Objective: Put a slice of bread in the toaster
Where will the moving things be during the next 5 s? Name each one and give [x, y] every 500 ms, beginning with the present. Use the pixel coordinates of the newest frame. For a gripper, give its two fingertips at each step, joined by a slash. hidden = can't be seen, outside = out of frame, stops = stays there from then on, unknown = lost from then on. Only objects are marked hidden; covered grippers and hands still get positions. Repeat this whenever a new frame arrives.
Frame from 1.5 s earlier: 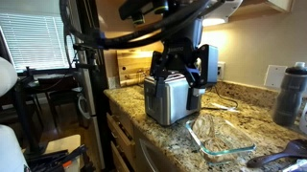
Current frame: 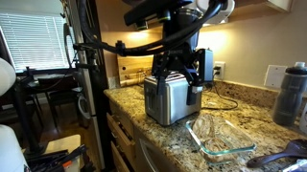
gripper: [190, 105]/[162, 96] [205, 106]/[176, 98] [209, 107]/[182, 97] [210, 109]/[185, 98] [209, 111]/[186, 100] [205, 111]/[185, 100] [200, 110]/[181, 99] [200, 116]/[181, 105] [200, 118]/[183, 107] [207, 122]/[189, 110] [217, 130]/[197, 117]

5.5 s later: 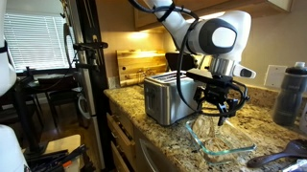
marbled bread slice: [203, 128] [203, 128] [203, 128] [203, 128] [207, 130] [211, 132] [212, 132] [215, 123] [217, 106] [212, 89] [208, 73]
clear glass dish: [219, 140] [219, 140] [219, 140] [219, 140] [224, 143] [229, 146] stops
marbled bread slice: [218, 150] [218, 150] [218, 150] [218, 150] [223, 153] [227, 156] stops
gripper: [219, 126]/[199, 114] [220, 128]/[200, 116] [221, 130]/[201, 119] [222, 130]/[201, 120] [219, 130]/[204, 122] [214, 129]/[208, 126] [214, 130]/[212, 128] [218, 121]/[215, 120] [221, 102]/[219, 101] [215, 84]/[212, 84] [212, 67]/[209, 67]

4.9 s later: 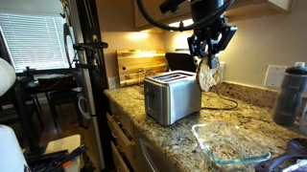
marbled bread slice: [209, 74] [201, 69] [194, 64] [187, 60] [179, 57] [174, 58] [171, 61] [172, 64] [175, 69] [177, 79] hidden
gripper: [212, 69]/[210, 69] [205, 61]/[202, 61] [195, 55]/[193, 55] [188, 55]/[186, 56] [181, 53]/[179, 53] [177, 54]/[175, 54] [173, 58]/[171, 58] [174, 59]/[172, 59] [177, 64]/[175, 64] [182, 68]/[178, 67] [184, 68]/[177, 67]

